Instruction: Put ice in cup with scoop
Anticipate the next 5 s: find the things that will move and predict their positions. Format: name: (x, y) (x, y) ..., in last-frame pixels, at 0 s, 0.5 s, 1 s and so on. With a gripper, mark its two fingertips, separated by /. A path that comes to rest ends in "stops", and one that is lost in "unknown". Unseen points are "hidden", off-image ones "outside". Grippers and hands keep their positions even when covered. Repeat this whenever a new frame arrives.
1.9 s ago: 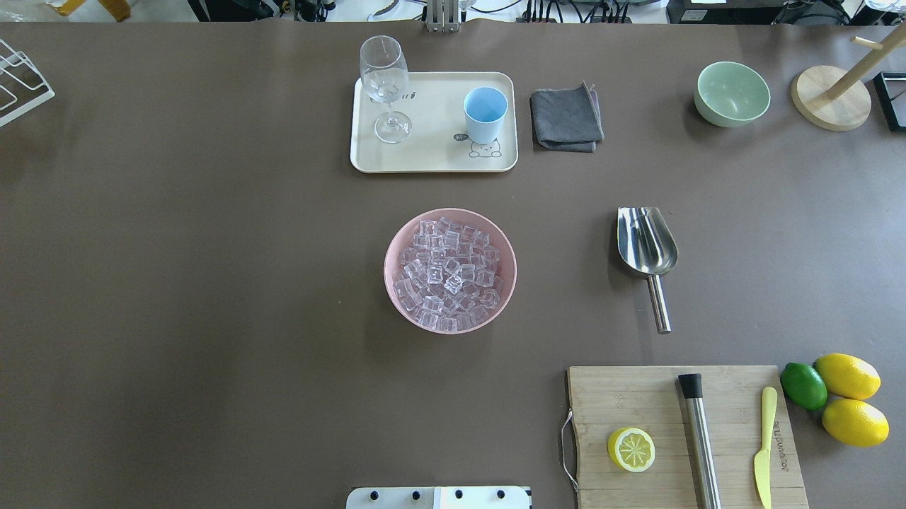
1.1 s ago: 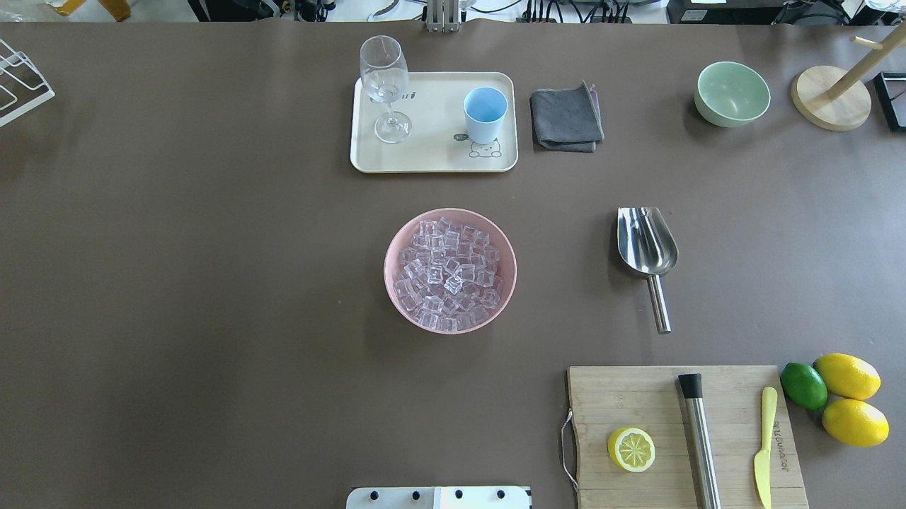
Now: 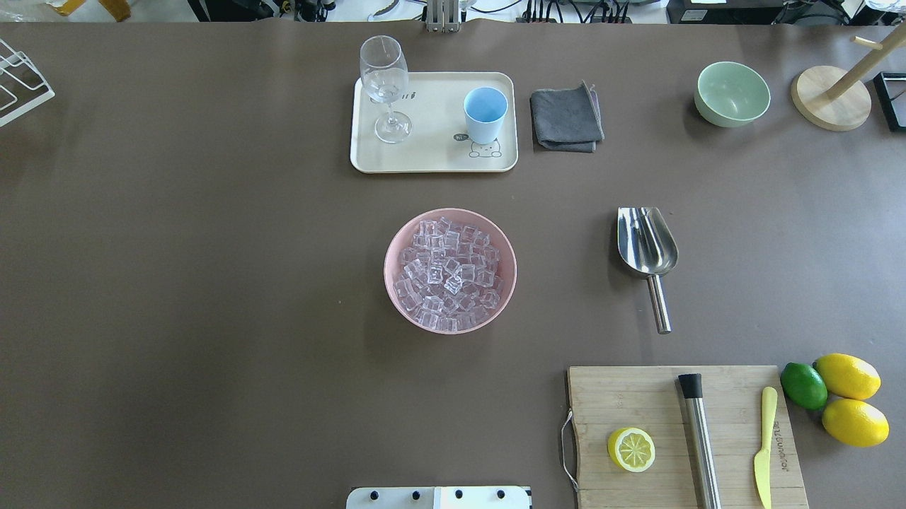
robot's left gripper: outside outside outside outside outside (23, 197)/(66, 213) (93, 197)/(129, 221) (173, 193)/(202, 223) (231, 197)/(254, 238) (277, 190)/(289, 240) (316, 204)/(322, 256)
robot's right gripper: outside outside outside (870, 207)/outside (747, 230)/(804, 229) (671, 268)/(728, 266) (646, 302)/(702, 297) (639, 314)/(693, 307) (633, 312)/(686, 308) (634, 312)/(683, 310) (648, 314)/(666, 314)

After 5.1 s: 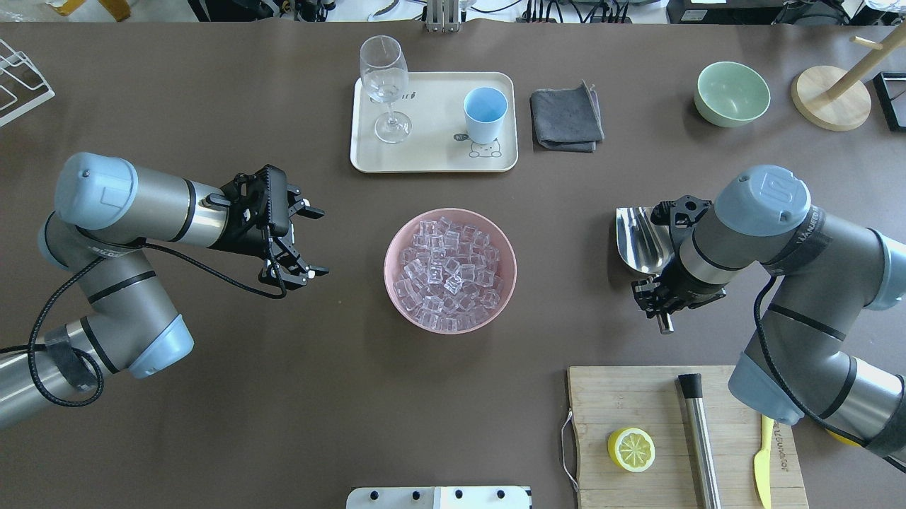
metal scoop: (647, 262) (647, 260) (664, 228) (681, 195) (686, 203) (679, 216) (657, 240) (632, 264) (598, 287) hidden hidden
robot's left gripper: (324, 207)/(330, 259) (354, 217)/(361, 268) (359, 220)/(366, 270) (361, 220)/(367, 270) (364, 220)/(370, 270) stops
robot's right gripper: (651, 314)/(664, 314) (651, 314)/(663, 314) (666, 298)/(678, 296) (715, 252)/(725, 244) (734, 253)/(742, 244) (746, 261)/(751, 250) (719, 289)/(724, 277) (690, 328)/(696, 314) (643, 327)/(652, 314) (608, 329)/(618, 316) (590, 343)/(599, 330)

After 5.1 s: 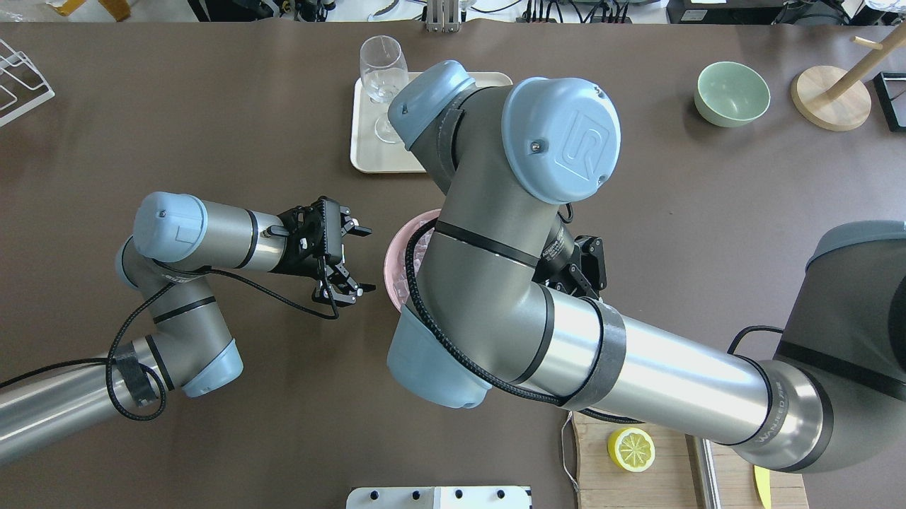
clear ice cube: hidden hidden hidden hidden hidden hidden (409, 288) (407, 289) (405, 292) (400, 294) (394, 317)
clear ice cube: hidden hidden hidden hidden hidden hidden hidden (425, 303) (422, 305) (418, 306) (422, 329)
clear ice cube: (416, 270) hidden hidden hidden hidden hidden (406, 273) (404, 275) (403, 277) (402, 282) (401, 286)
robot's right gripper: (585, 343)/(594, 330) (575, 337)/(584, 323) (564, 330)/(573, 317) (552, 336)/(560, 323) (542, 330)/(550, 317) (533, 321)/(540, 309) (531, 315)/(537, 303) stops

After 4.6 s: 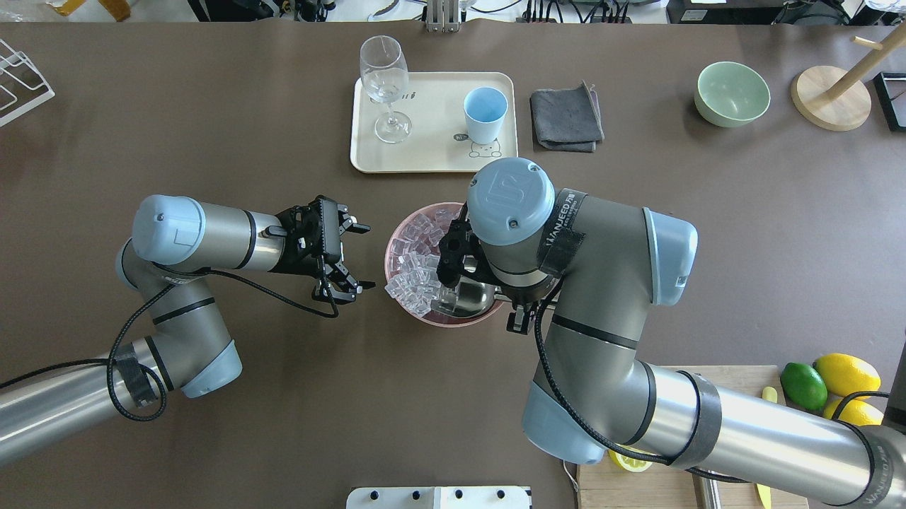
metal scoop: (464, 294) (467, 296) (468, 299) (466, 304) (466, 292) (463, 278) (460, 259) (466, 235) (475, 220) (517, 187) (553, 168)
clear ice cube: (398, 294) (393, 323) (389, 348) stops
clear ice cube: (416, 307) (423, 335) (429, 359) stops
clear ice cube: (423, 297) (424, 304) (425, 313) (429, 348) (403, 385) stops
clear ice cube: (401, 283) (401, 287) (400, 292) (395, 316) (326, 333) stops
heap of clear ice cubes: (418, 283) (419, 284) (420, 287) (419, 298) (422, 289) (425, 274) (426, 254) (436, 228) (450, 211) (498, 175) (538, 153)
robot's left gripper: (367, 218)/(373, 269) (367, 218)/(373, 269) (367, 218)/(373, 269) (365, 218)/(371, 269) (359, 219)/(365, 271) (346, 221)/(352, 274) (315, 225)/(322, 279) (238, 226)/(249, 282) (122, 222)/(142, 274) outside/(22, 261) outside
robot's right gripper: (531, 312)/(534, 299) (531, 313)/(534, 300) (535, 315)/(537, 303) (528, 326)/(530, 313) (531, 315)/(532, 302) (524, 297)/(526, 284) (521, 278)/(522, 265) (525, 265)/(527, 252) (532, 259)/(535, 246) (560, 239)/(565, 229) (593, 227)/(603, 221)

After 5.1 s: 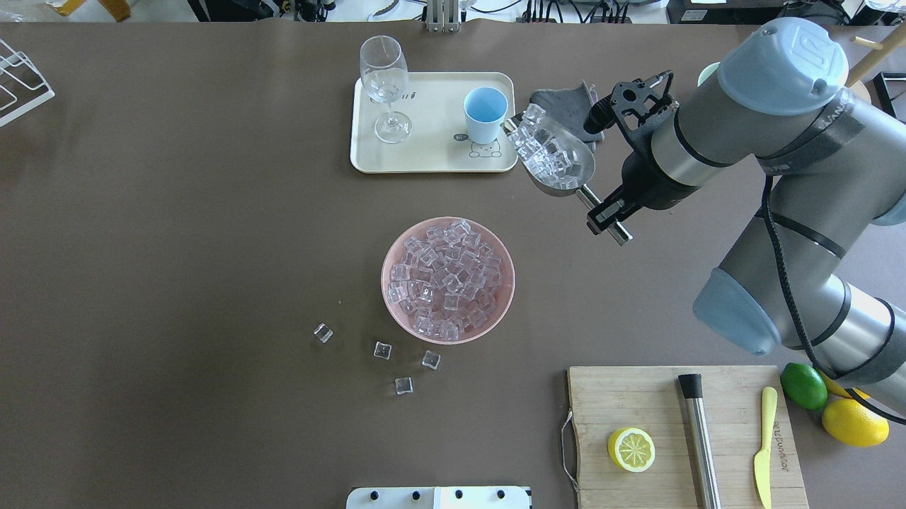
metal scoop: (562, 164) (576, 151) (560, 145) (542, 139) (525, 133) (509, 127) (504, 125) (500, 125) (502, 130) (500, 132) (495, 127)
heap of clear ice cubes: (548, 148) (566, 130) (550, 124) (533, 121) (515, 117) (499, 114) (494, 110) (490, 109) (491, 116) (490, 118) (486, 111)
robot's right gripper: (594, 223)/(606, 218) (590, 219)/(603, 215) (563, 206)/(576, 202) (536, 193)/(549, 190) (528, 195)/(540, 192) (521, 172)/(534, 170) (510, 167)/(523, 166) (512, 173)/(525, 172) (513, 178)/(526, 177) (510, 184)/(523, 184) (498, 170)/(512, 171)

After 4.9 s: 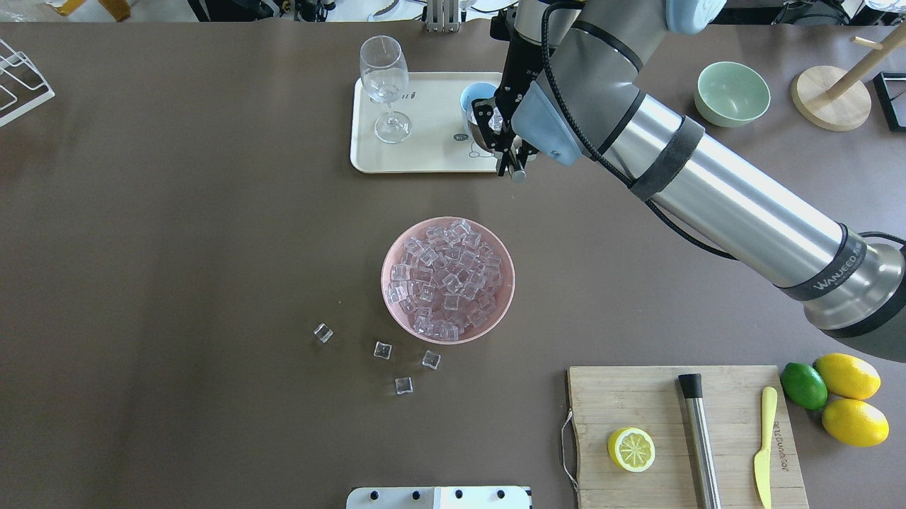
metal scoop: (495, 129) (492, 122) (488, 116) (488, 115) (489, 117) (491, 120) (554, 151) (622, 195) (661, 228) (678, 246) (670, 252)
robot's right gripper: (502, 178)/(516, 178) (492, 155)/(506, 157) (488, 154)/(502, 157) (488, 156)/(502, 159) (488, 160)/(502, 163) (492, 163)/(506, 166) (549, 192)/(563, 193) (634, 246)/(648, 245) (680, 287)/(693, 286) (683, 303)/(697, 302) (671, 311)/(683, 311)

